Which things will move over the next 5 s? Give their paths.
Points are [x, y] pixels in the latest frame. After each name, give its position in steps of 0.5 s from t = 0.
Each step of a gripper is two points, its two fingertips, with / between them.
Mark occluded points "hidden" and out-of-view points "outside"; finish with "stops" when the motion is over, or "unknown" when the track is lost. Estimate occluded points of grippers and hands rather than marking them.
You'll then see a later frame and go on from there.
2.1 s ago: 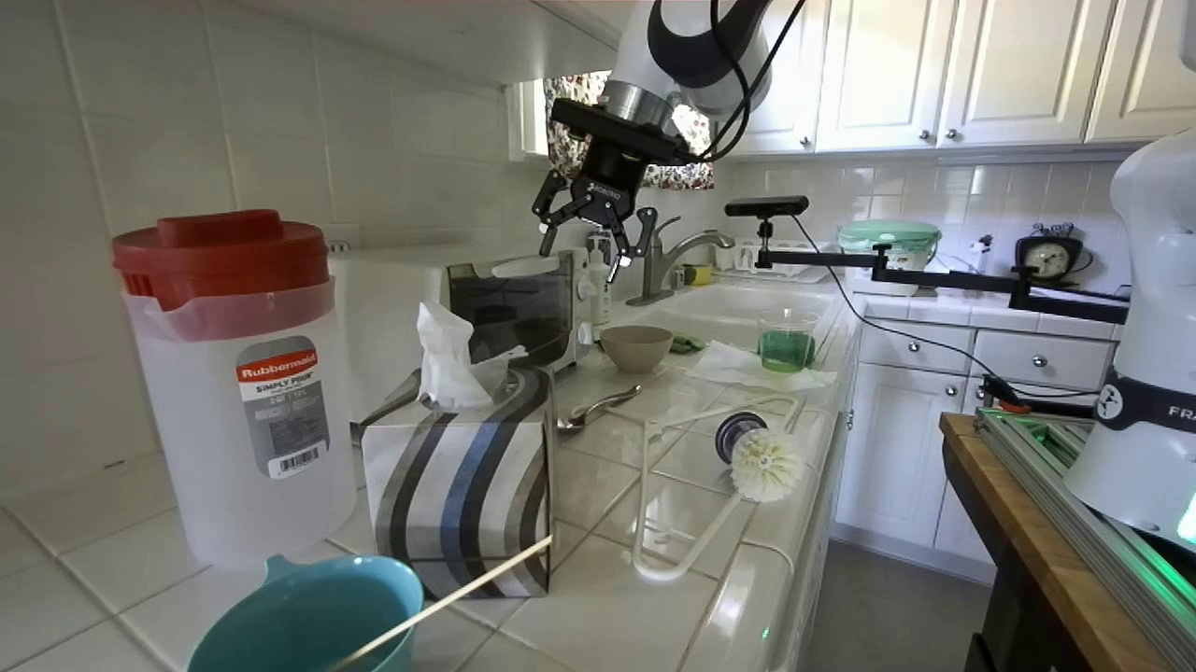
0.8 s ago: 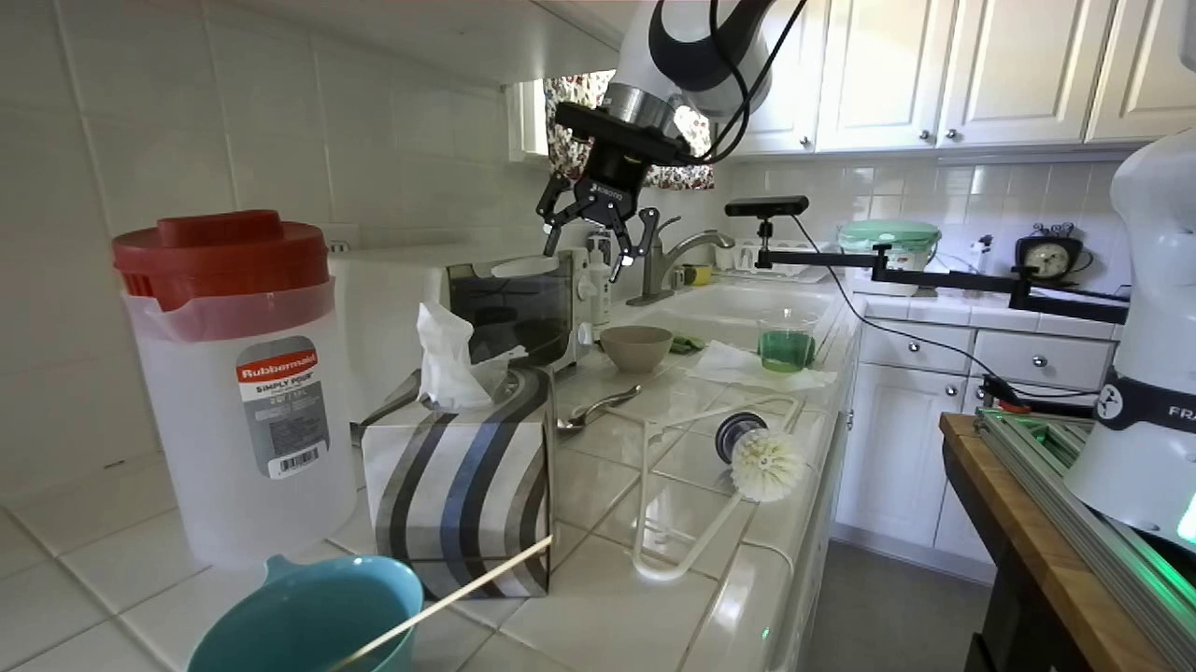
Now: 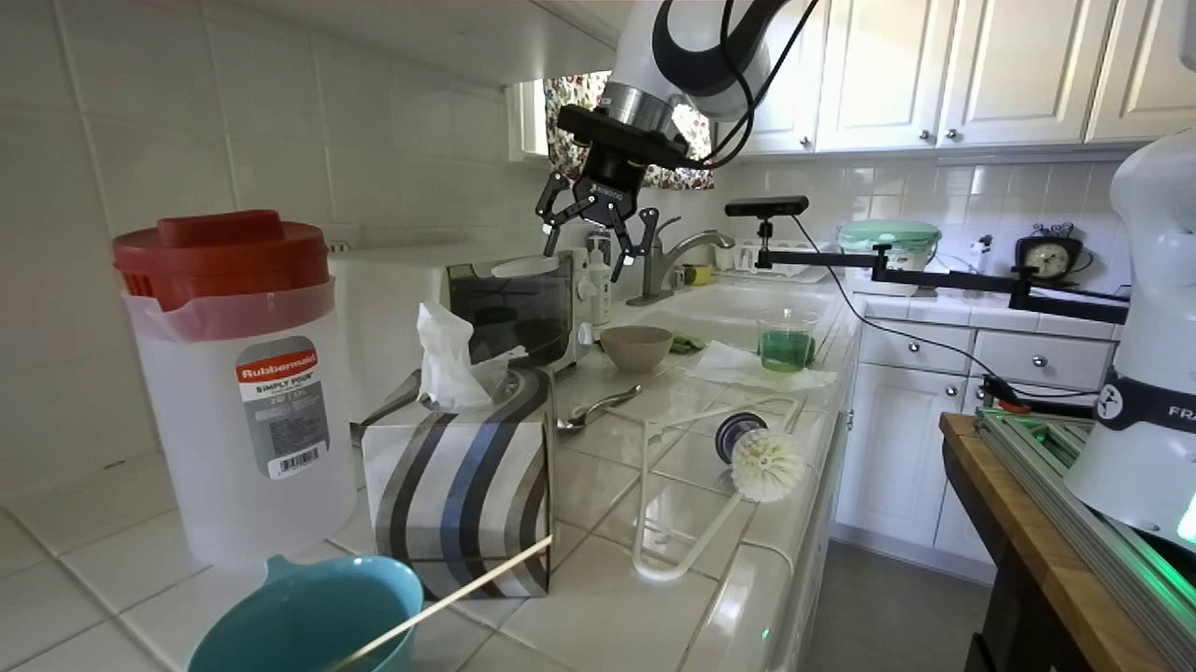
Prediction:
glass toaster oven door: [512, 323] [512, 323] [515, 324] [520, 325] [525, 327] [523, 327] [512, 330] [521, 342] [531, 353] [536, 361] [541, 370]
gripper: [611, 280]/[551, 257] [610, 278]/[550, 254] [611, 280]/[550, 256] [590, 281]/[559, 269] [576, 289]/[576, 289] [574, 294]/[574, 294] [566, 303]/[566, 303] [572, 314]/[572, 314] [606, 333]/[606, 333] [632, 352]/[632, 352] [641, 362]/[641, 362]

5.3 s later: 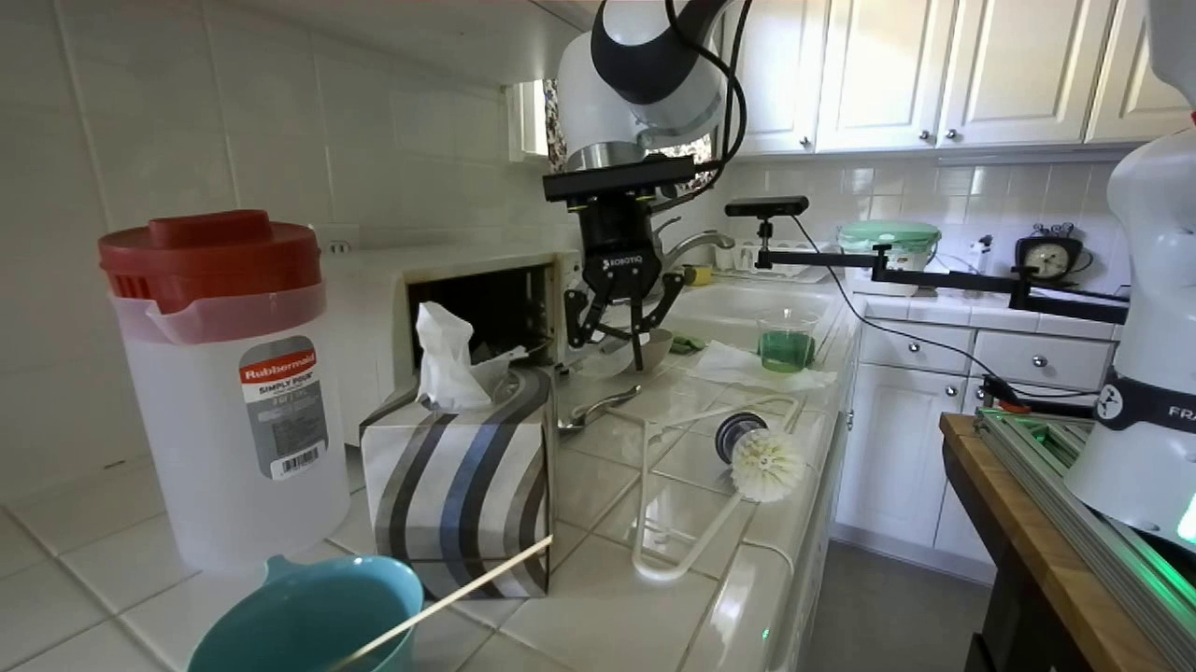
glass toaster oven door: [544, 375] [546, 378] [550, 386] [551, 388] [552, 396] [555, 420] stops
gripper: [638, 372]/[638, 372] [645, 377]/[645, 377] [670, 383]/[670, 383] [672, 379]/[672, 379] [676, 390]/[676, 390] [668, 401]/[668, 401] [666, 368]/[628, 383] [687, 333]/[605, 366] [690, 329]/[605, 365] [695, 316]/[622, 357] [696, 276]/[636, 306]

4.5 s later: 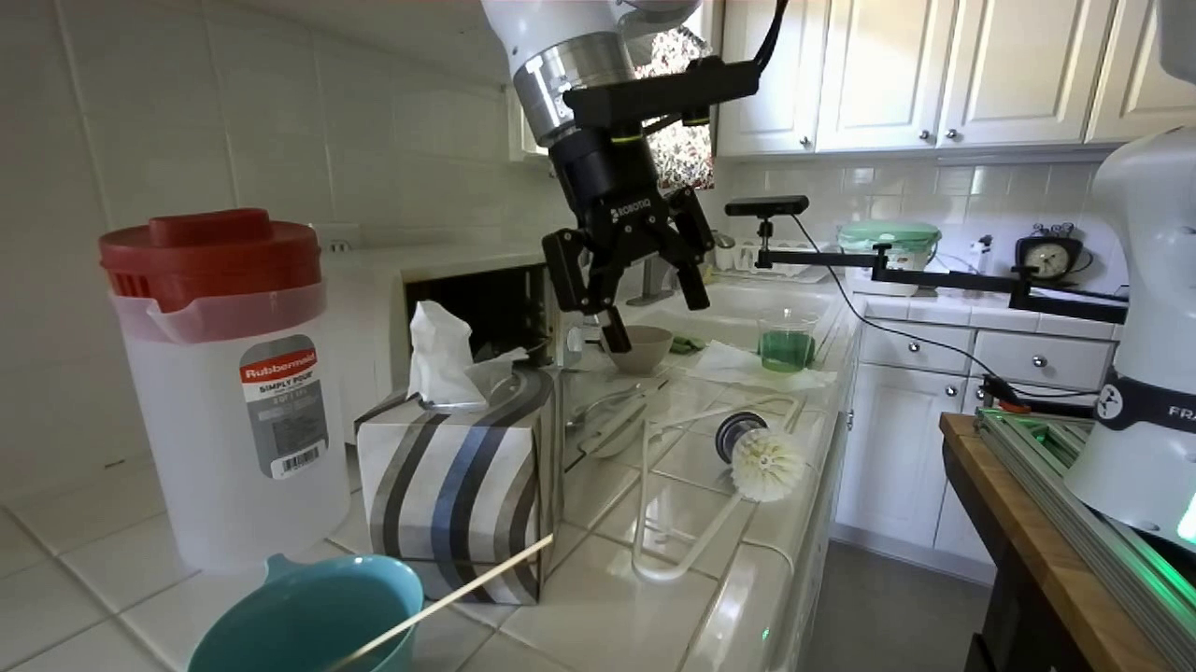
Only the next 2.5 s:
gripper: [695, 312]/[623, 353] [696, 275]/[637, 305] [686, 277]/[634, 288] [685, 272]/[649, 273] [714, 265]/[677, 262] [738, 258]/[701, 257]

